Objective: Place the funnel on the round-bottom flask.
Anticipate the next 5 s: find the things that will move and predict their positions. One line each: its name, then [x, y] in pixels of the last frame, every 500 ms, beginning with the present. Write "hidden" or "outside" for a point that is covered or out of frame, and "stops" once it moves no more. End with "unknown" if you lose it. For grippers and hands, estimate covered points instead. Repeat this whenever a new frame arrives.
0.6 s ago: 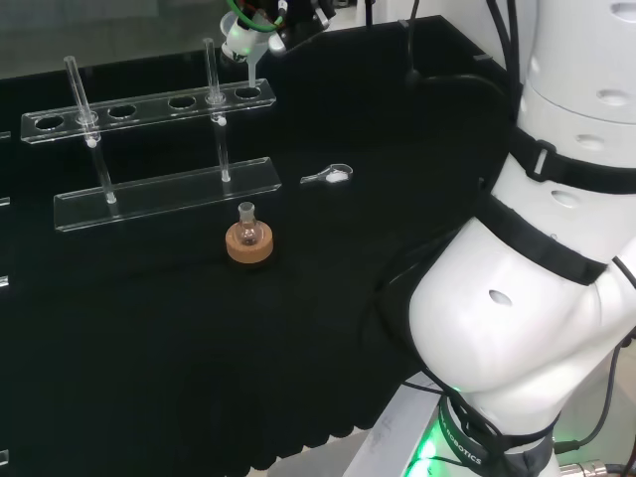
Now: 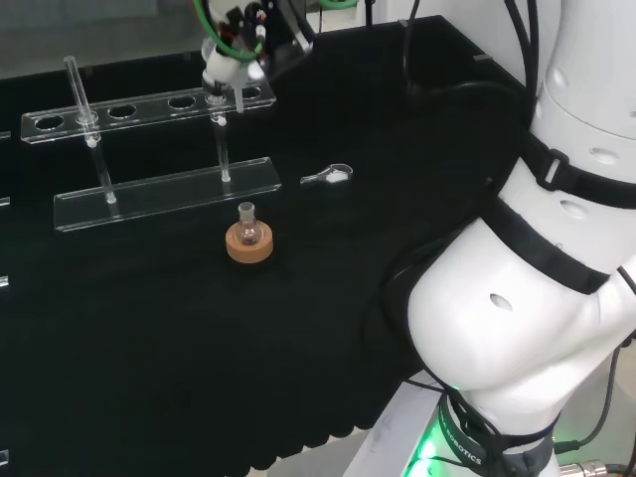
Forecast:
translucent plastic funnel: [234, 72] [230, 101] [226, 131] [226, 158] [236, 170] [241, 171] [241, 172] [239, 179] [245, 185] [249, 190] [249, 192]
robot's hand: [236, 60] [235, 118] [227, 139] [228, 148] [238, 162] [242, 163] [250, 167] [234, 168] [253, 178] [254, 182] [245, 186]

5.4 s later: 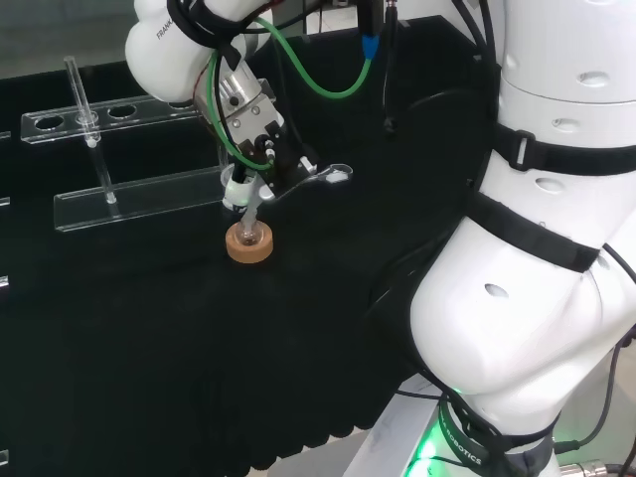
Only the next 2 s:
robot's hand: [252, 189] [250, 187] [238, 185] [220, 177] [202, 142]

